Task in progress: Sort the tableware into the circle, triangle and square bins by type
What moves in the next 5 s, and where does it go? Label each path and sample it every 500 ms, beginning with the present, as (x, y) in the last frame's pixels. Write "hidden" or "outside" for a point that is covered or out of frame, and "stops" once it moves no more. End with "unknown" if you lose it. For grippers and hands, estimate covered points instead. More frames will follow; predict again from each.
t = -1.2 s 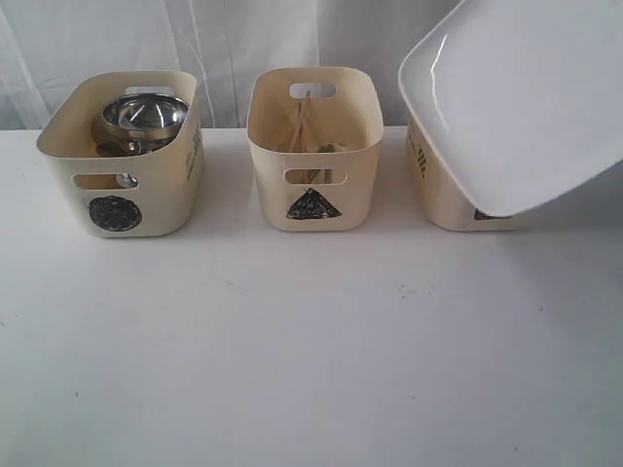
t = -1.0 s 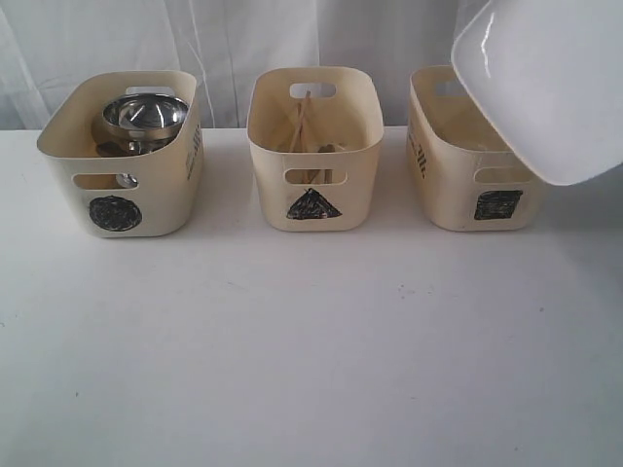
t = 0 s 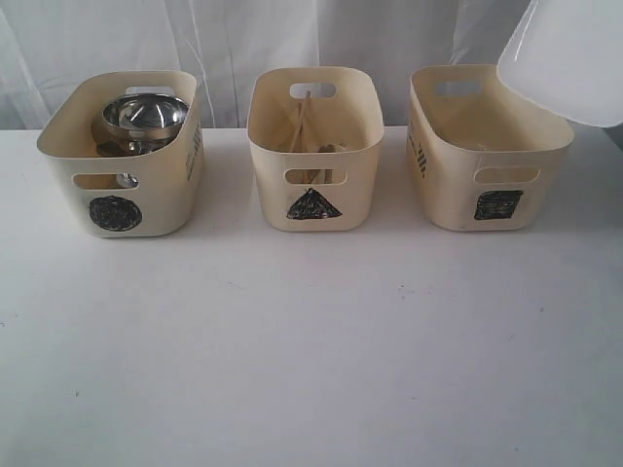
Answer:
white square plate: (582, 49) (557, 53) (533, 63) (522, 68) (516, 70) (512, 97) (514, 109) stops

